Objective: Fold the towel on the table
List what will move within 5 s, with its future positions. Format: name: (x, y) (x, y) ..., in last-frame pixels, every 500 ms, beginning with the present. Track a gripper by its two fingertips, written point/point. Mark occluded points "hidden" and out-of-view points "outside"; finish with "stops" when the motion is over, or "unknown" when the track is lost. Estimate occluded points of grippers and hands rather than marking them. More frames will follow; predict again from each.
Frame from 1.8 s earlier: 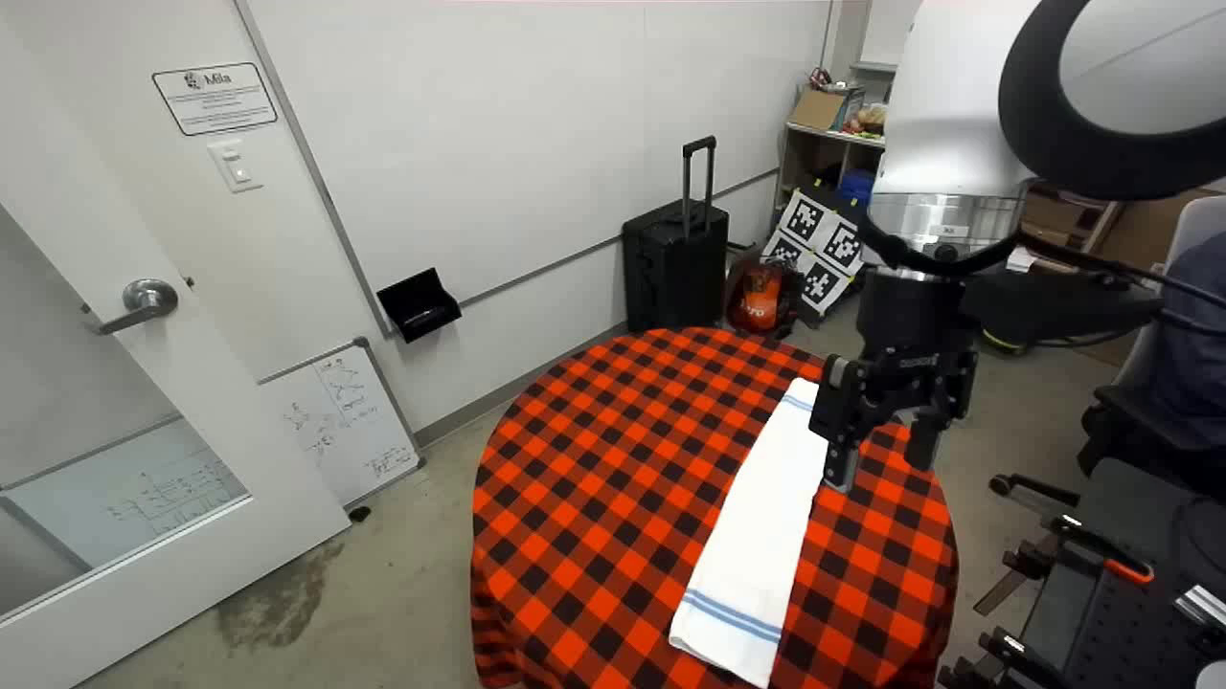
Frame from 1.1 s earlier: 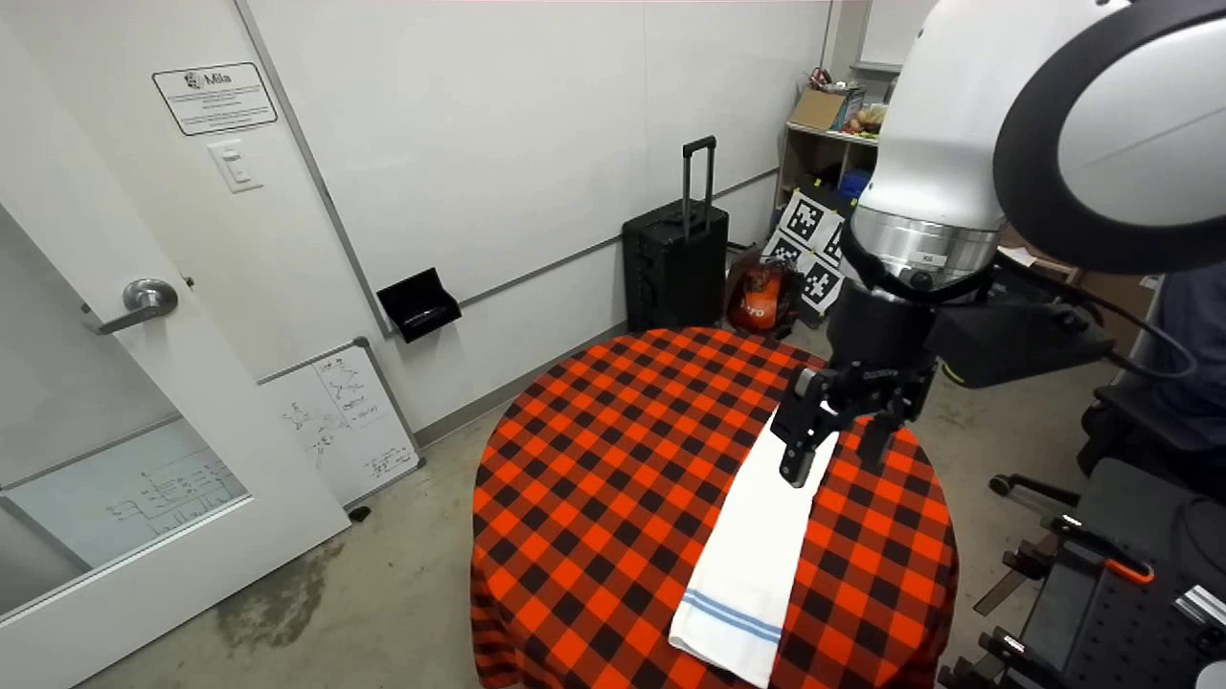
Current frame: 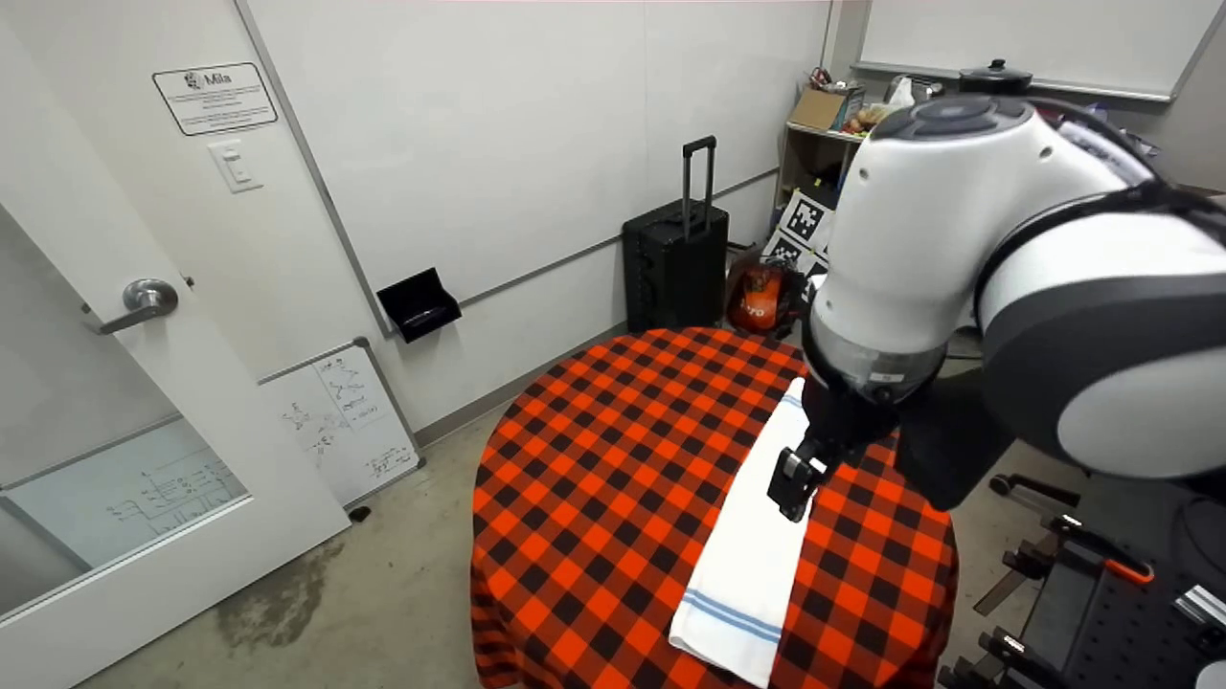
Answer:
white towel with blue stripes: (764, 534) (764, 534) (764, 534) (764, 534) (764, 534) (764, 534) (763, 534) (759, 535) (745, 546) (715, 571) (701, 563)
gripper: (843, 461)/(789, 509) (796, 482)/(757, 541) (757, 536)/(718, 589) (736, 585)/(701, 640) (727, 611)/(695, 666) (722, 615)/(691, 667) (724, 622)/(700, 662) (707, 629)/(701, 639) (672, 642)/(669, 645) (616, 677)/(614, 680) (576, 621)/(573, 624)

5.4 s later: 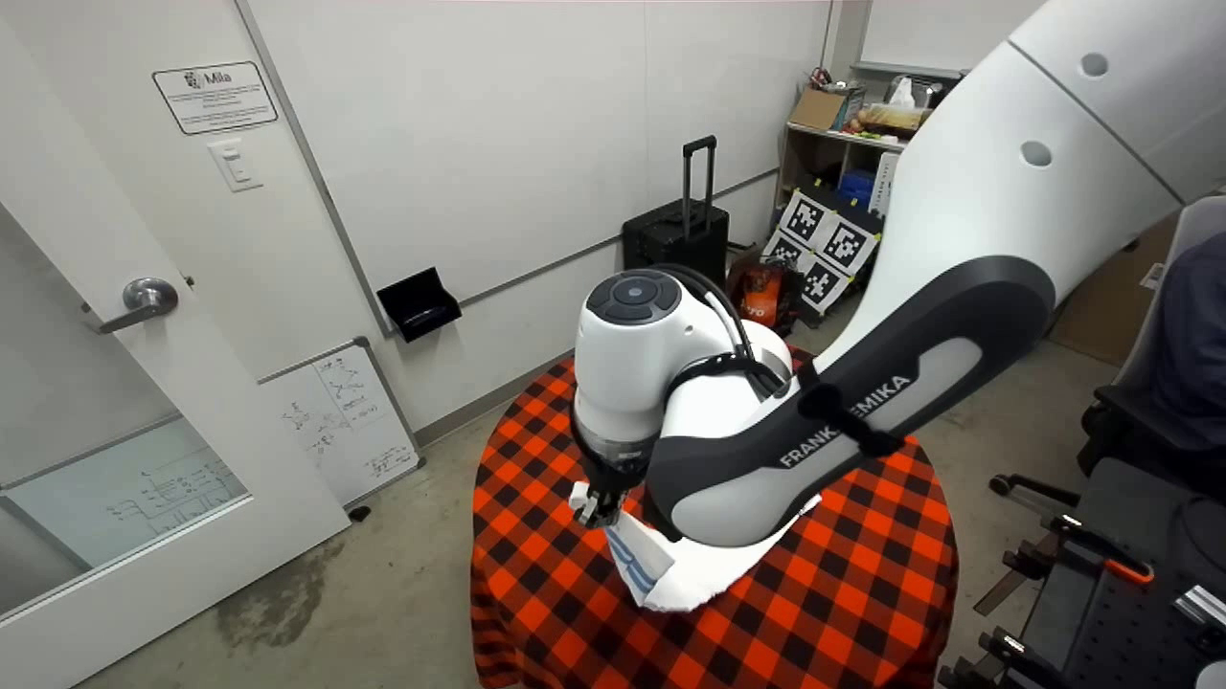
white towel with blue stripes: (703, 538) (724, 503) (759, 450) (778, 439) (782, 438) (783, 437) (785, 440) (782, 455) (779, 468) (774, 479) (770, 487)
gripper: (608, 515)/(606, 519) (674, 439)/(672, 442) (751, 356)/(749, 359) (793, 344)/(791, 347) (814, 293)/(813, 296) (821, 301)/(820, 305) (816, 309)/(814, 312) (819, 326)/(818, 329) (799, 365)/(798, 368) (778, 420)/(777, 423) (750, 430)/(749, 433)

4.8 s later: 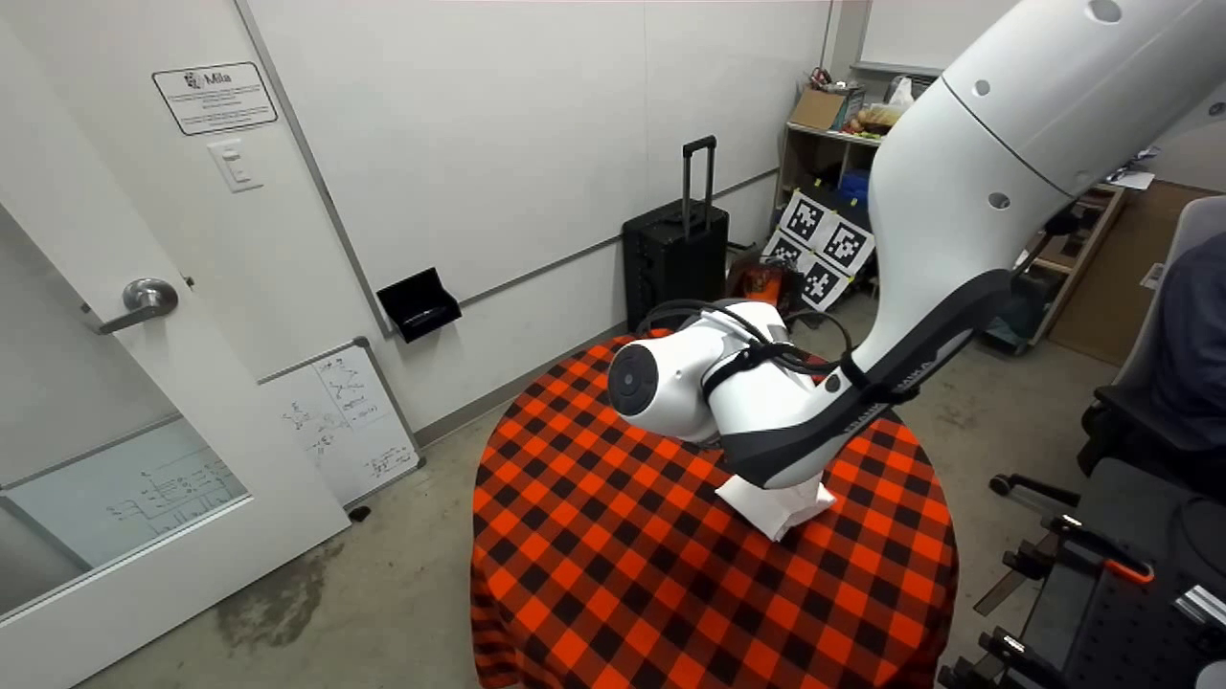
gripper: (764, 425)/(763, 428) (730, 459)/(728, 462) (721, 493)/(719, 495) (711, 488)/(709, 490) (716, 482)/(714, 483) (734, 463)/(732, 465) (764, 461)/(762, 462) (778, 458)/(775, 459) (786, 451)/(768, 457) (782, 477)/(738, 486) (733, 516)/(682, 518)

